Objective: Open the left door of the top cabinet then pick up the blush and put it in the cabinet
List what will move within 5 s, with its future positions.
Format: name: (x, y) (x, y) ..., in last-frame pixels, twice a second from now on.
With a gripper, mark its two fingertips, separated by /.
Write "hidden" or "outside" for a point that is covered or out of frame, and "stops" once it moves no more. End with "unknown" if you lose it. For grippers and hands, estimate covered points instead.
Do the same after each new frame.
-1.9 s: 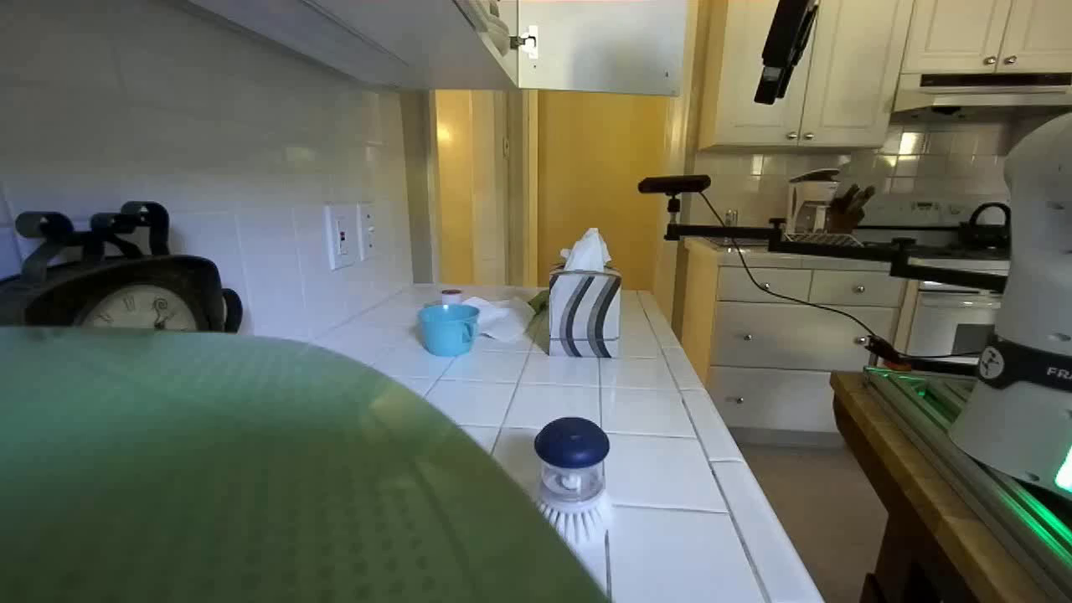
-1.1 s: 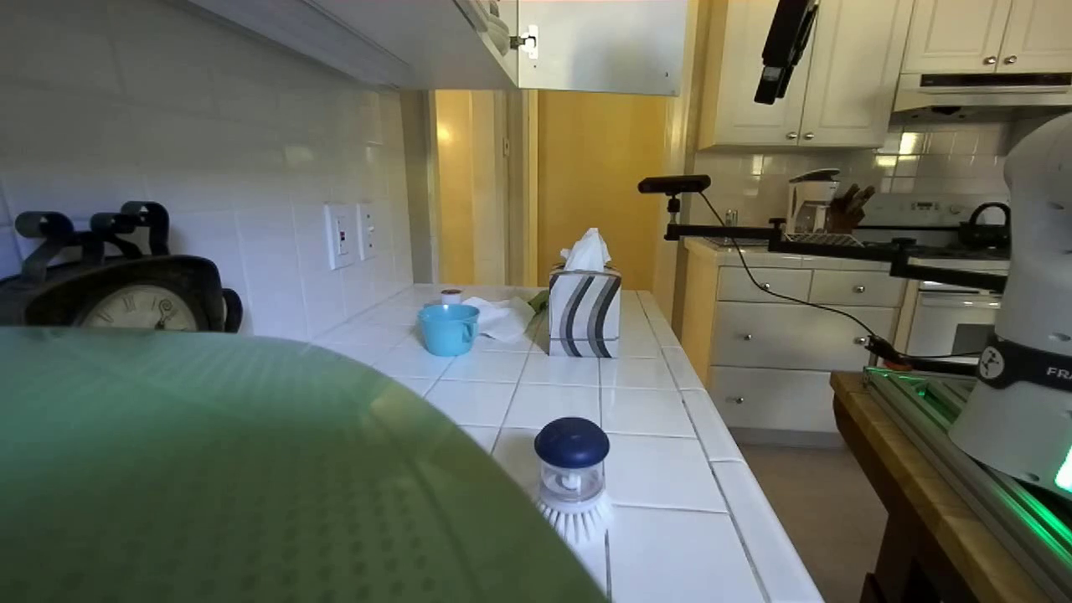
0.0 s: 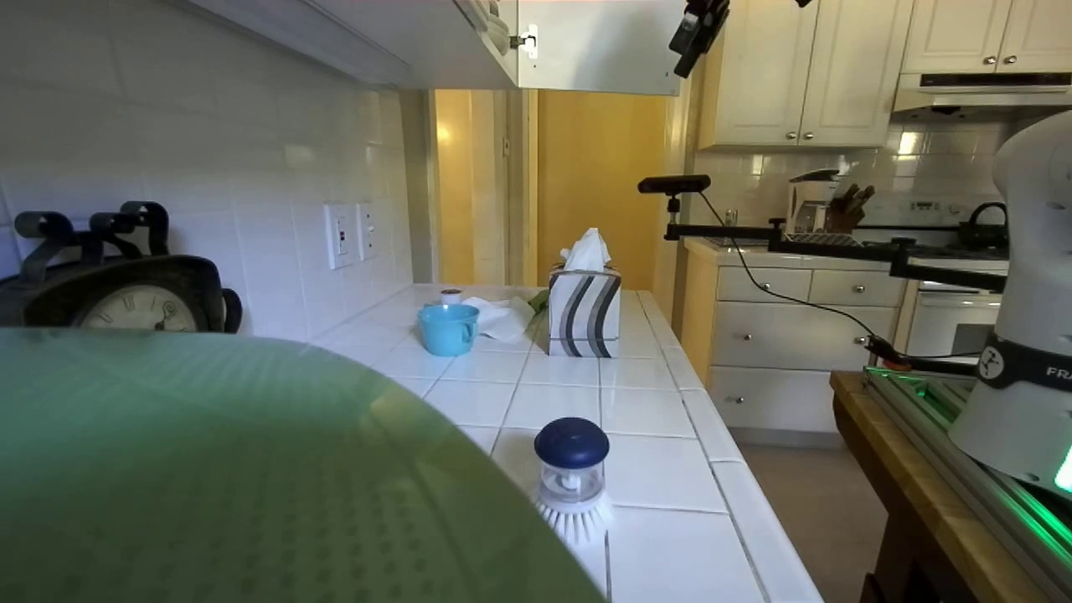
gripper: (679, 75)/(676, 54) (626, 37)/(627, 6) (574, 1)/outside (571, 1)/outside outside outside outside outside outside outside outside

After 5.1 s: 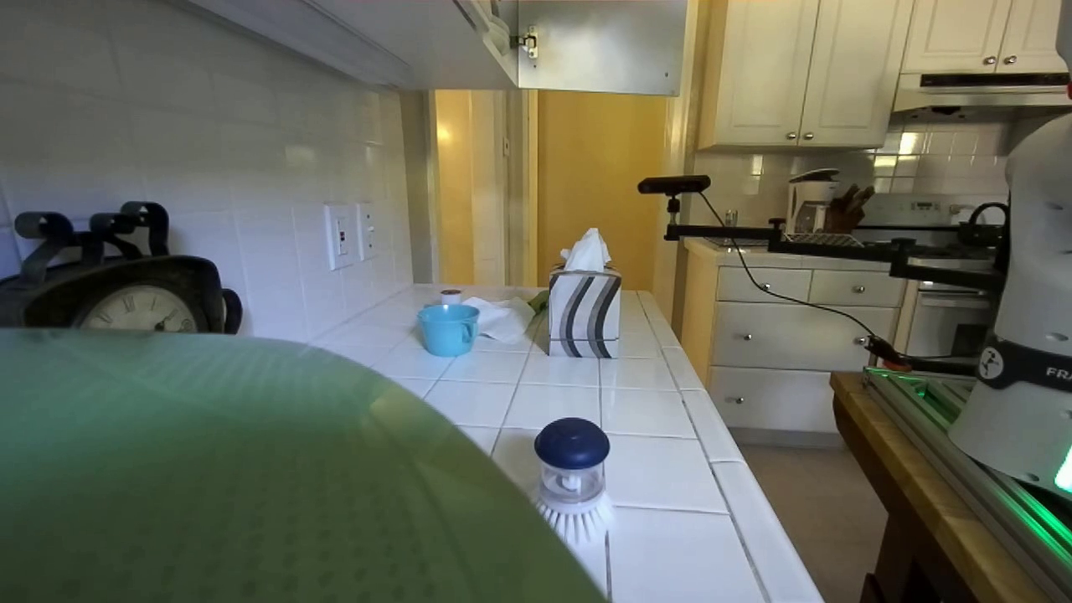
white cabinet door: (472, 12) (486, 11) (507, 9) (535, 8) (571, 8) (615, 5) (647, 3) hidden hidden hidden hidden

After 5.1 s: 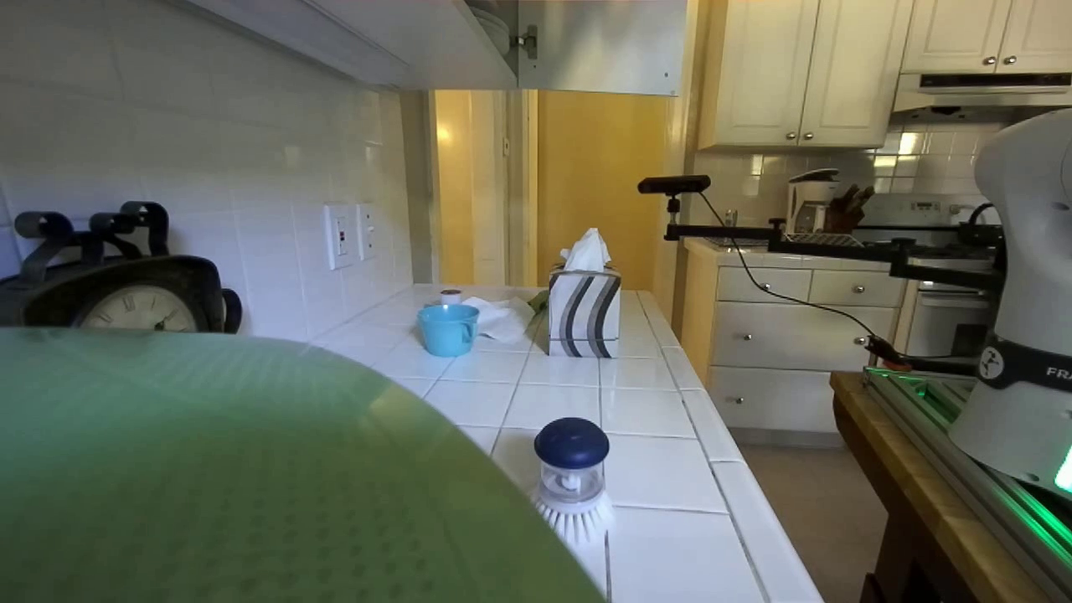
gripper: outside outside outside outside outside (655, 26)/(685, 10) (649, 35)/(679, 18) (622, 95)/(649, 73) (618, 134)/(656, 114) (605, 156)/(650, 142) (600, 158)/(651, 140)

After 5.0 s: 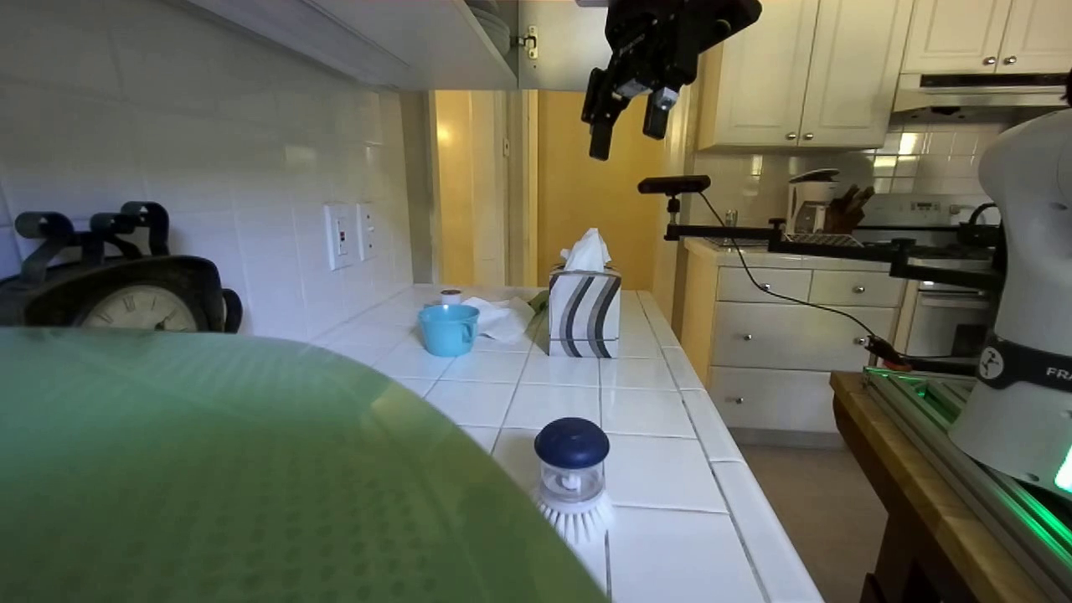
gripper: (600, 158)/(651, 140) (599, 160)/(650, 142) (558, 208)/(614, 194) (551, 267)/(617, 252) (585, 313)/(663, 293) (630, 355)/(716, 338) (603, 373)/(679, 374) (595, 382)/(670, 387) (585, 418)/(660, 438) (580, 417)/(656, 446) (564, 430)/(637, 466)

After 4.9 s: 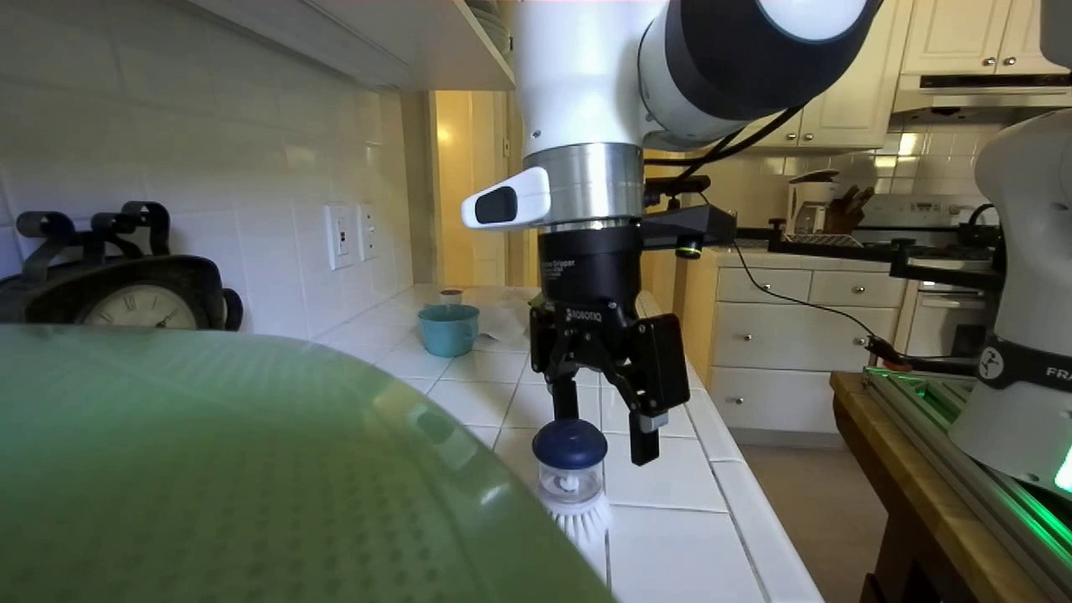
dish brush with blue top: (573, 479) (569, 476) (565, 473) (563, 471) (598, 453) (623, 380) (632, 286) (645, 209) (658, 133) (619, 88) (561, 54)
gripper: (569, 424)/(643, 458) (545, 438)/(613, 479) (539, 443)/(589, 477) (543, 449)/(583, 477) (582, 433)/(619, 459) (610, 377)/(639, 395) (627, 257)/(652, 263) (644, 147)/(670, 145) (649, 116)/(678, 112) (616, 98)/(638, 96) (561, 56)/(574, 56)

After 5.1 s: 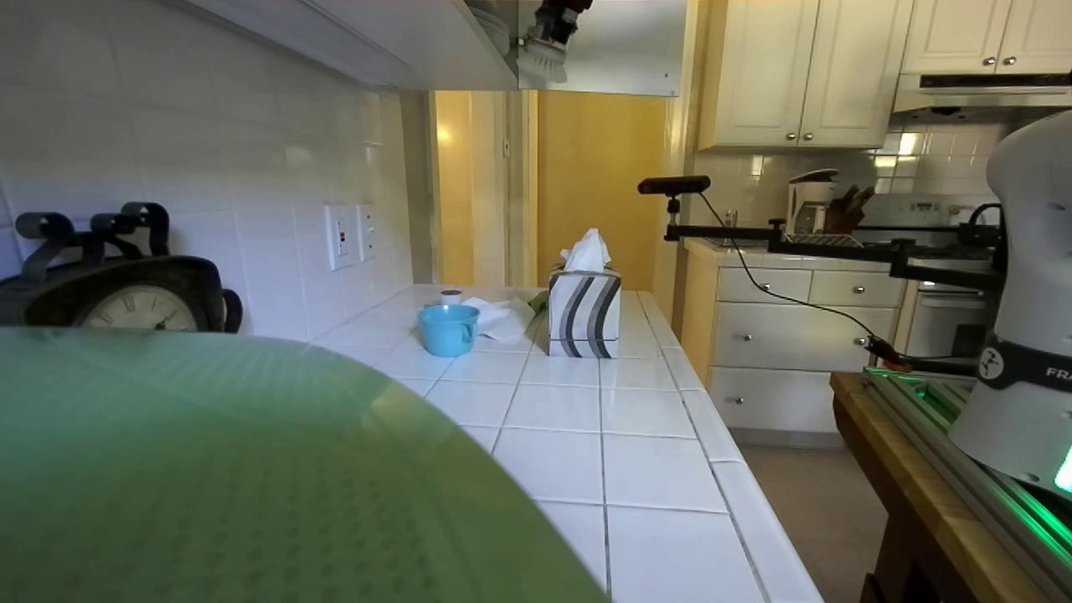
gripper: (545, 44)/(556, 44) (506, 9)/(512, 10) outside outside outside outside outside outside outside outside outside

